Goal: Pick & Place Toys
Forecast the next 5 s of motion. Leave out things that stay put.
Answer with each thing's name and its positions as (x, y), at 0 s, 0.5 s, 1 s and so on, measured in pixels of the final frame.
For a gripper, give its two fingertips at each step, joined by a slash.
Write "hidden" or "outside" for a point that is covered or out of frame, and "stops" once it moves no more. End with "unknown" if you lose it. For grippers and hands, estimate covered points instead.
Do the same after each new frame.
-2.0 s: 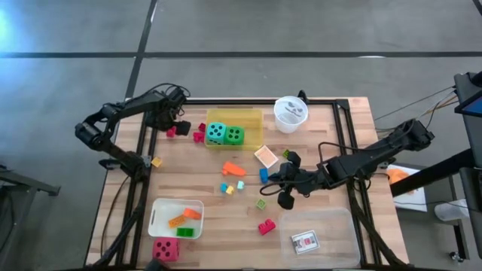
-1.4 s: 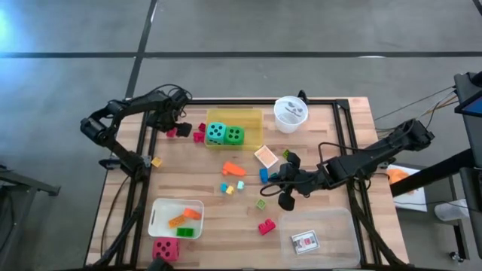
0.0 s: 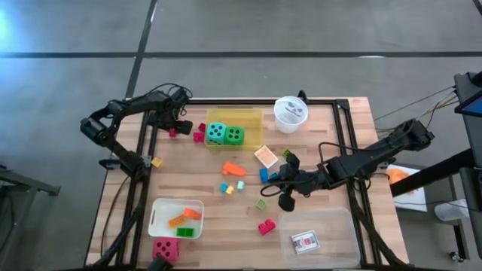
pink toy block: (172, 131) (173, 131) (173, 131) (174, 132) (174, 132) (173, 133) (175, 139) (178, 148) (180, 169) (177, 178) (174, 197)
robot's left gripper: (169, 131)/(177, 133) (169, 131)/(176, 133) (171, 132)/(174, 132) (172, 132)/(176, 133) (172, 135)/(175, 136) (173, 133)/(176, 134) (170, 139)/(174, 141) (173, 155)/(175, 158) (174, 173)/(176, 176) (169, 182)/(171, 186) (164, 197)/(165, 202)

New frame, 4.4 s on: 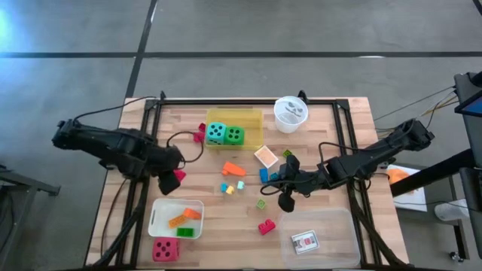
pink toy block: (178, 175) (175, 193) hidden hidden hidden hidden hidden (168, 212) (168, 212) hidden hidden
robot's left gripper: (171, 178)/(173, 182) (164, 194)/(165, 199) (165, 218)/(164, 224) (167, 220)/(166, 225) (167, 220)/(166, 224) (168, 218)/(167, 223) (168, 218)/(167, 224) (166, 215)/(165, 230) (163, 216)/(163, 232) (161, 213)/(162, 228) (183, 179)/(186, 195)

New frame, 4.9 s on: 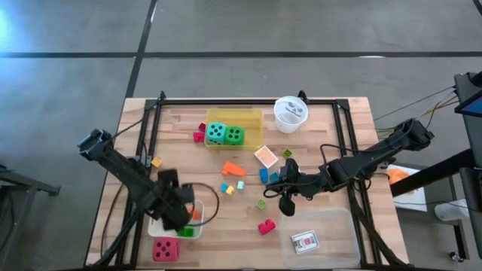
robot's left gripper: (178, 189)/(180, 205) (175, 149)/(185, 161) (172, 138)/(181, 148) (188, 127)/(191, 139) (196, 129)/(197, 142) (195, 130)/(195, 142) (196, 133)/(196, 145) (195, 138)/(195, 148) (194, 140)/(196, 148) (193, 146)/(196, 152) (194, 152)/(195, 153)

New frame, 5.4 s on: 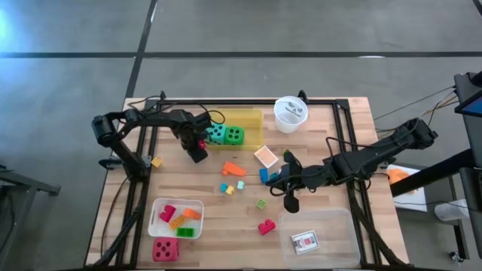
robot's left gripper: (193, 154)/(195, 155) (192, 148)/(200, 155) (197, 139)/(206, 147) (198, 138)/(208, 144) (192, 140)/(202, 147) (194, 139)/(204, 146) (198, 142)/(202, 145) (195, 144)/(200, 147) (190, 146)/(194, 149) (187, 171)/(187, 172) (180, 158)/(180, 158)

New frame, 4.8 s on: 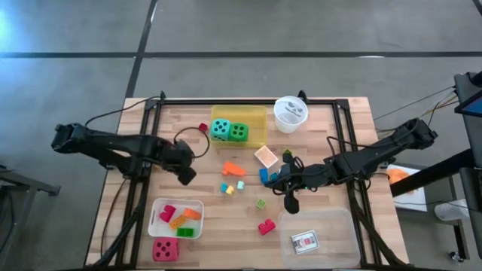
pink toy block: hidden (167, 150) (167, 150) (167, 150) (168, 150) (169, 152) (172, 154) (176, 156) (181, 154) hidden hidden
robot's left gripper: (185, 167)/(185, 167) (171, 146)/(173, 146) (165, 145)/(175, 149) (164, 144)/(176, 149) (164, 146)/(176, 151) (164, 148)/(176, 154) (170, 153)/(178, 157) (175, 155)/(180, 158) (181, 152)/(186, 155) (188, 164)/(193, 169) (181, 197)/(185, 203)

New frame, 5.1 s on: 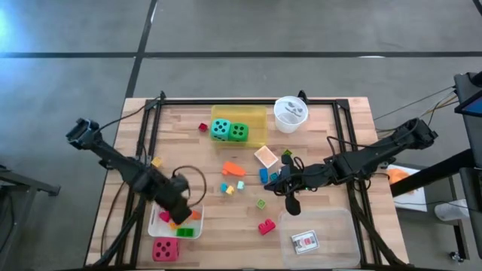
robot's left gripper: (177, 203)/(181, 209) (171, 214)/(176, 220) (172, 214)/(177, 220) (172, 214)/(177, 219) (173, 215)/(178, 220) (172, 214)/(178, 221) (167, 213)/(180, 226) (167, 213)/(180, 227) (160, 204)/(175, 217) (166, 171)/(180, 184) (153, 159)/(165, 173)

